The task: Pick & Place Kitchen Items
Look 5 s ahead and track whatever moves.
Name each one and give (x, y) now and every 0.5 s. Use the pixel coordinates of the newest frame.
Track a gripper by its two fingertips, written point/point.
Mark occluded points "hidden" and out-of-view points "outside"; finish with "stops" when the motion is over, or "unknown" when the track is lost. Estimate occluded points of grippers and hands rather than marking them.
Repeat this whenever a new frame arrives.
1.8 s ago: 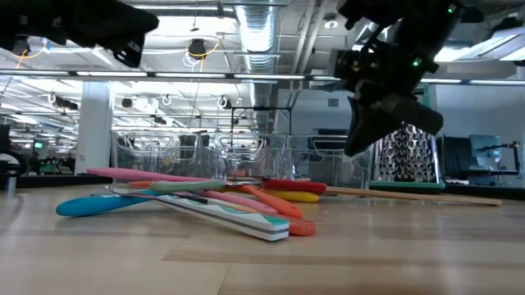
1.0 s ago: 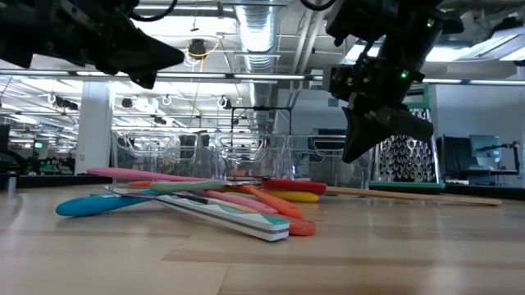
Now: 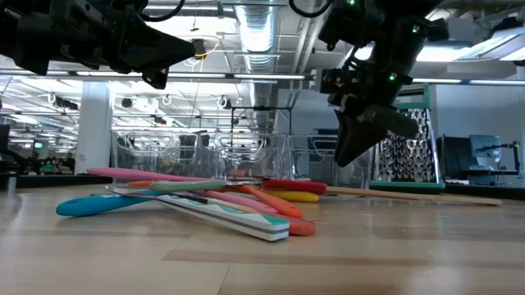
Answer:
green-handled utensil: (205, 185) (205, 185) (205, 185) (205, 185) (205, 185) (205, 185) (205, 185) (205, 185) (205, 185) (205, 185) (252, 190)
robot's right gripper: (338, 166)/(335, 162) (347, 185)/(342, 180) (335, 185)/(331, 179) (336, 191)/(331, 185) (348, 194)/(342, 186) (329, 173)/(325, 165) (335, 167)/(330, 159) (340, 191)/(335, 180) (332, 196)/(328, 185) (321, 198)/(319, 189) (320, 195)/(319, 194)

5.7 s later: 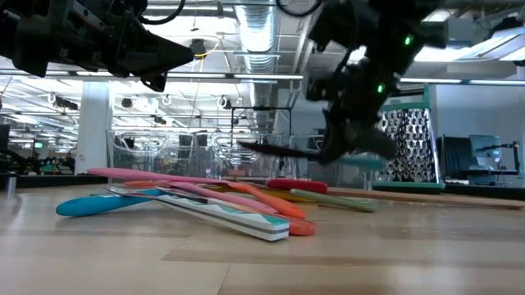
teal-handled knife: (313, 155) (319, 80) (322, 49) (316, 56) (294, 57) (308, 48) (308, 49) stops
robot's left gripper: (192, 56)/(192, 56) (192, 56)/(192, 56) (192, 55)/(192, 55) (201, 55)/(201, 55) (215, 55)/(214, 51) (215, 50)/(215, 45) (223, 36)/(223, 31) (227, 36)/(225, 30) (227, 37)/(226, 30) (229, 36)/(228, 21) (273, 37)/(276, 23)
robot's right gripper: (319, 160)/(319, 159) (322, 84)/(322, 83) (323, 54)/(324, 54) (321, 63)/(321, 63) (292, 66)/(292, 67) (302, 48)/(302, 49) (302, 53)/(302, 54) stops

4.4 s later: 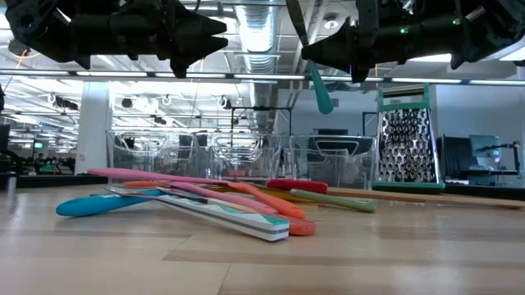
teal-handled knife: (308, 50) (308, 52) (308, 54) (308, 55) (308, 55) (308, 55) (307, 54) (307, 54) (295, 47) (269, 46) (243, 60)
robot's left gripper: (227, 41)/(226, 28) (263, 30)/(264, 16) (288, 30)/(292, 16) (289, 32)/(291, 20) (308, 35)/(310, 25) (309, 25)/(310, 18) (310, 25)/(310, 24) (310, 25)/(310, 24) (300, 21)/(300, 21) (274, 18)/(274, 18) (246, 43)/(246, 43)
robot's right gripper: (302, 54)/(302, 55) (302, 55)/(302, 56) (302, 60)/(302, 60) (302, 59)/(302, 60) (302, 59)/(302, 59) (301, 59)/(302, 59) (301, 58)/(302, 59) (301, 58)/(302, 59) (301, 48)/(302, 51) (324, 16)/(323, 23) (365, 17)/(365, 17)

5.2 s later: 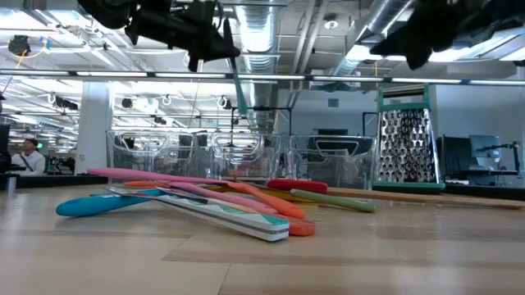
teal-handled knife: (235, 67) (234, 87) (233, 108) (233, 126) (236, 142) (239, 157) (239, 157) (237, 161) (234, 168) (231, 175) (231, 175)
clear plastic bin: (155, 158) (155, 158) (155, 158) (155, 158) (154, 158) (153, 158) (153, 158) (150, 158) (147, 158) stops
robot's left gripper: (239, 54)/(239, 54) (243, 99)/(243, 99) (245, 112)/(245, 112) (241, 117)/(241, 117) (246, 149)/(246, 149) (248, 154)/(248, 154) (248, 154)/(248, 154) (248, 161)/(249, 161) (251, 158)/(252, 158) (252, 157)/(255, 156) (262, 150)/(262, 149)
robot's right gripper: (371, 55)/(371, 55) (368, 69)/(368, 69) (366, 71)/(366, 71) (366, 71)/(366, 71) (366, 71)/(366, 71) (366, 71)/(366, 71) (366, 71)/(366, 71) (366, 71)/(366, 71) (368, 70)/(368, 70) stops

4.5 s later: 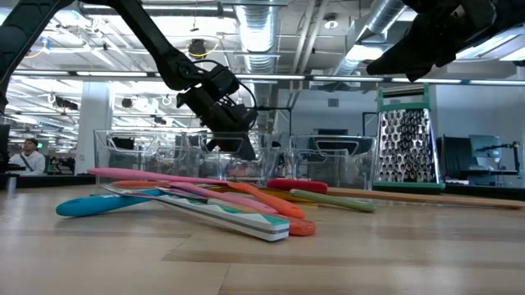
robot's left gripper: (252, 157)/(255, 156) (262, 150)/(262, 149) (246, 87)/(246, 87) (185, 41)/(185, 41) (169, 33)/(169, 33) (168, 32)/(168, 32) (165, 24)/(165, 24) (171, 35)/(171, 35) (177, 44)/(177, 44) stops
robot's right gripper: (368, 70)/(368, 70) (366, 67)/(366, 67) (363, 62)/(363, 62) (363, 62)/(363, 62) (361, 56)/(361, 56) (361, 56)/(361, 56) (359, 49)/(359, 49) (358, 57)/(358, 57) (349, 57)/(349, 57) (360, 98)/(360, 98) (381, 142)/(381, 142)

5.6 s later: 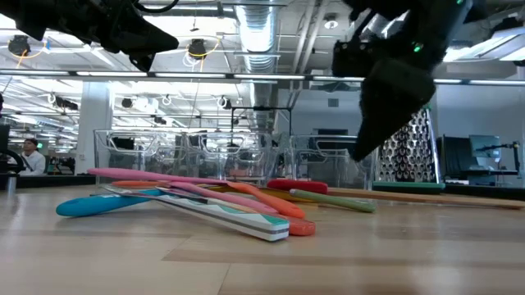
red spatula with wooden handle: (390, 195) (390, 195) (390, 195) (390, 193) (386, 164) (373, 124) (354, 75) (335, 60) (299, 29) (284, 11) (283, 2)
robot's left gripper: (176, 45)/(176, 45) (176, 46)/(176, 46) (175, 49)/(175, 49) (174, 50)/(174, 50) (174, 50)/(174, 49) (175, 49)/(175, 49) (176, 46)/(176, 46) (201, 37)/(199, 33) (239, 53)/(237, 44) (273, 50)/(272, 39) (283, 28)/(281, 15)
robot's right gripper: (350, 162)/(350, 162) (335, 196)/(336, 186) (332, 201)/(334, 194) (335, 197)/(335, 194) (335, 163)/(335, 162) (331, 101)/(331, 101) (323, 59)/(323, 59) (312, 44)/(312, 44) (283, 6)/(283, 6) outside outside

